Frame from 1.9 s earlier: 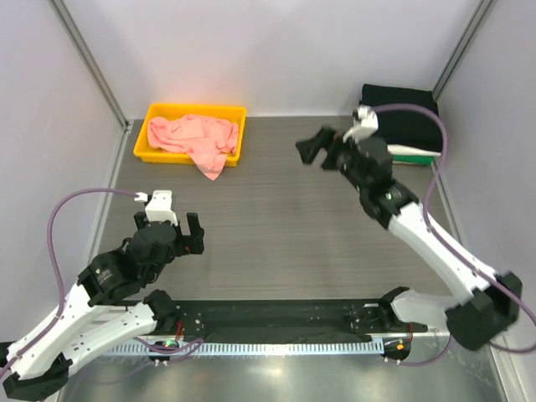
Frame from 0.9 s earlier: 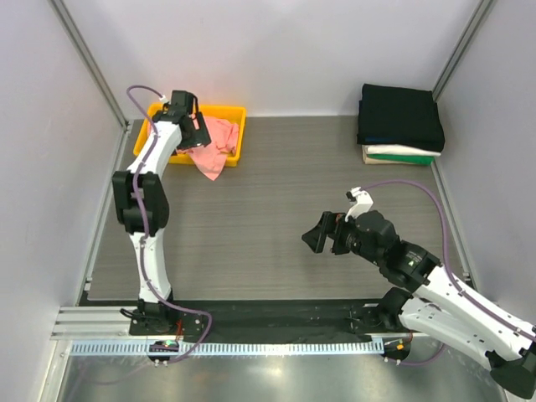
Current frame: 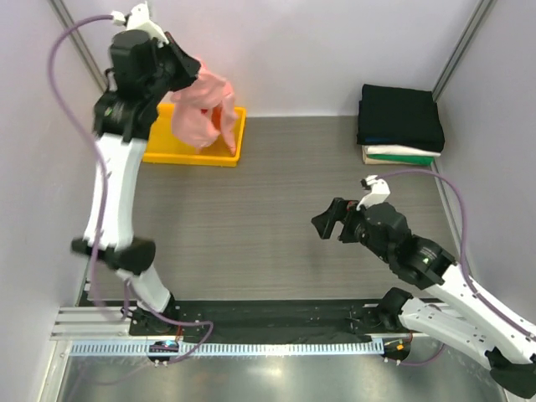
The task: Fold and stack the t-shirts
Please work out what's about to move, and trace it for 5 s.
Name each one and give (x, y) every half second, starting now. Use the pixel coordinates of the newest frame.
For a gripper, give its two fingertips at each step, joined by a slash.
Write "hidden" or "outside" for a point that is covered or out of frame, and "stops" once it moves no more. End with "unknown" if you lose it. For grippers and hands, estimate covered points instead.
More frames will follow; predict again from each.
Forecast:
salmon pink t-shirt: (204, 107) (268, 265) (272, 275) (273, 277) (273, 277) (273, 277) (258, 271) (240, 262) (240, 262) (238, 261) (287, 183)
yellow plastic bin: (190, 135) (190, 135) (190, 135) (175, 133) (164, 132) stops
robot's left gripper: (197, 65)/(197, 65) (215, 150)/(245, 147) (228, 142)/(254, 144) (212, 147)/(236, 148) (188, 137)/(213, 133) (180, 187)/(208, 179) (169, 216)/(199, 208) (158, 230)/(189, 221) (171, 257)/(198, 246) stops
robot's right gripper: (314, 218)/(340, 217) (334, 209)/(362, 214) (330, 219)/(359, 224) (326, 220)/(355, 223) (307, 233)/(335, 233) (290, 311)/(316, 300) (277, 322)/(278, 321) (199, 272)/(225, 257) (273, 241)/(299, 241) (261, 205)/(261, 205) (298, 144)/(328, 150)

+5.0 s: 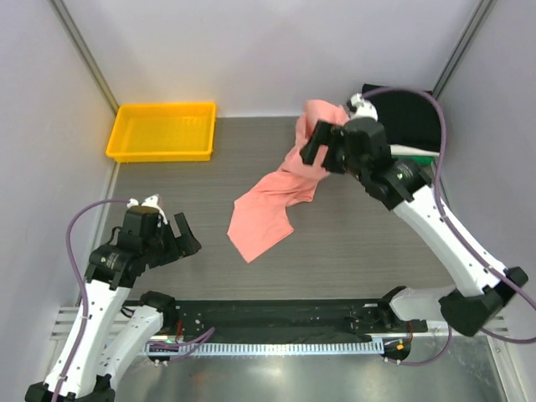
salmon pink t-shirt: (291, 177) (299, 181) (301, 182) (303, 177) (301, 176) (280, 182) (282, 187) (286, 218) (285, 218) (285, 217) (267, 218)
robot's left gripper: (175, 255)/(200, 245) (208, 252)/(232, 244) (246, 253)/(268, 250) (238, 235)/(238, 235) (220, 234)/(220, 234) (194, 187)/(194, 187) (163, 170)/(163, 170) (184, 225)/(184, 225) (183, 222)/(183, 222) (183, 222)/(183, 222) (175, 202)/(175, 202)
robot's right gripper: (301, 151)/(331, 157) (313, 198)/(343, 201) (354, 196)/(380, 209) (354, 194)/(376, 208) (335, 183)/(349, 192) (345, 168)/(345, 168) (349, 139)/(371, 153) (336, 217)/(361, 227) (338, 247)/(358, 256) (342, 252)/(343, 253) (342, 219)/(342, 219)

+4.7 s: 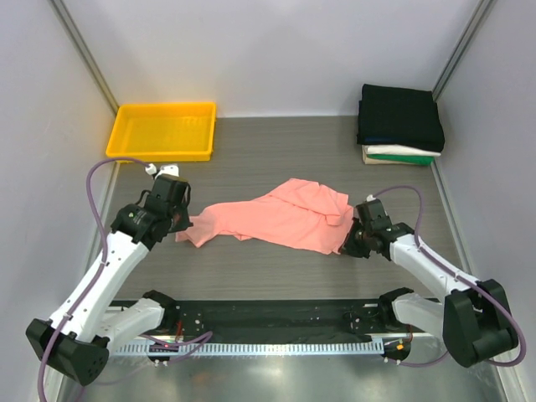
salmon pink t-shirt: (285, 217) (258, 219) (247, 223) (274, 236) (283, 250) (286, 252) (286, 252) (282, 231) (277, 209) stops
robot's left gripper: (183, 221)/(183, 221) (159, 187)/(159, 187) (89, 166)/(89, 166) (119, 97)/(119, 97) (201, 176)/(223, 174) (194, 192)/(215, 186) (220, 220)/(236, 215) (218, 188)/(232, 181) (206, 168)/(220, 160) (176, 177)/(193, 168) (196, 260)/(211, 252)
robot's right gripper: (340, 250)/(340, 250) (355, 192)/(355, 192) (447, 184)/(447, 184) (440, 143)/(440, 143) (372, 165)/(397, 181) (354, 196)/(379, 211) (342, 215)/(367, 227) (334, 188)/(359, 198) (324, 160)/(346, 169) (338, 159)/(363, 170) (355, 213)/(378, 230)

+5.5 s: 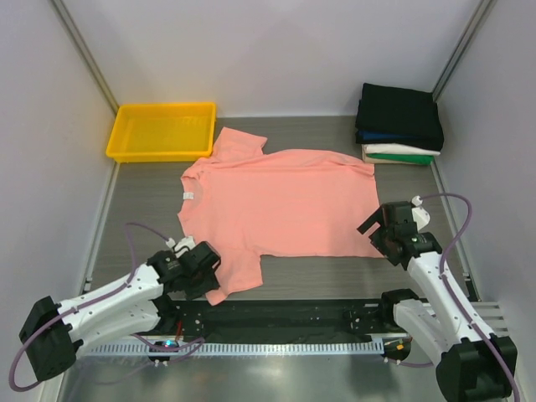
salmon pink t-shirt: (277, 209) (277, 209) (277, 209) (277, 208) (276, 206) (276, 198) (276, 190) (276, 184) stops
robot's left gripper: (203, 293)/(217, 287) (216, 284)/(216, 284) (215, 274)/(215, 274) (211, 270)/(211, 270) (205, 258)/(205, 258) (199, 236)/(199, 236) (199, 207)/(199, 207) (203, 176)/(203, 176) (192, 176)/(205, 168) (182, 219)/(197, 206) (186, 219)/(200, 207)
robot's right gripper: (362, 230)/(383, 250) (366, 240)/(386, 262) (367, 239)/(384, 260) (373, 250)/(374, 252) (372, 248)/(372, 248) (376, 229)/(376, 229) (373, 211)/(373, 211) (371, 195)/(371, 195) (361, 161)/(379, 179) (364, 196)/(381, 213) (363, 201)/(376, 215)

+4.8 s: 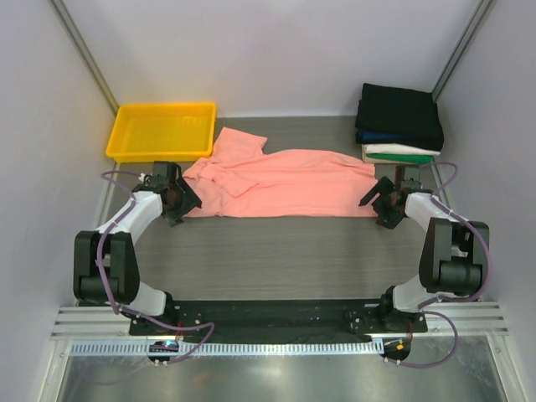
salmon pink t-shirt: (275, 180) (276, 180) (272, 192) (268, 223) stops
robot's left gripper: (185, 220)/(200, 207) (198, 199)/(198, 199) (165, 189)/(165, 189) (150, 248)/(160, 231) (160, 203)/(175, 193) (193, 165)/(207, 161) (205, 166)/(221, 164) (223, 167)/(223, 167) (221, 162)/(221, 162) stops
robot's right gripper: (361, 205)/(377, 221) (368, 205)/(368, 205) (383, 194)/(383, 195) (371, 225)/(385, 250) (374, 198)/(392, 219) (365, 196)/(384, 214) (360, 194)/(380, 211) (351, 188)/(372, 203) (347, 166)/(366, 176) (347, 173)/(366, 179) (355, 176)/(356, 176)

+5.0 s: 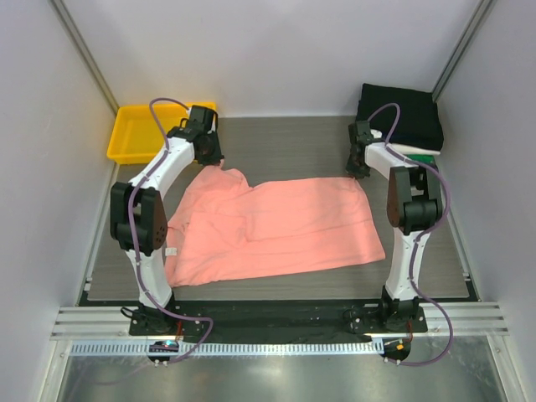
salmon pink t-shirt: (268, 226) (268, 228) (271, 239) (272, 242) (272, 243) (277, 246) (285, 249) (287, 249) (288, 244) (299, 204) (298, 204)
robot's left gripper: (219, 164)/(219, 164) (212, 167)/(212, 167) (193, 215)/(193, 215) (180, 239)/(196, 231) (195, 254)/(206, 247) (225, 209)/(235, 205) (277, 150)/(292, 148) (192, 201)/(211, 201) (165, 223)/(190, 222) (175, 225)/(197, 225) (210, 231)/(228, 228)
robot's right gripper: (355, 176)/(356, 176) (358, 175)/(359, 175) (370, 205)/(371, 206) (355, 189)/(378, 198) (324, 218)/(345, 223) (286, 271)/(306, 270) (270, 246)/(296, 245) (270, 198)/(294, 196) (264, 182)/(285, 181) (280, 134)/(299, 144) (284, 142)/(309, 149)

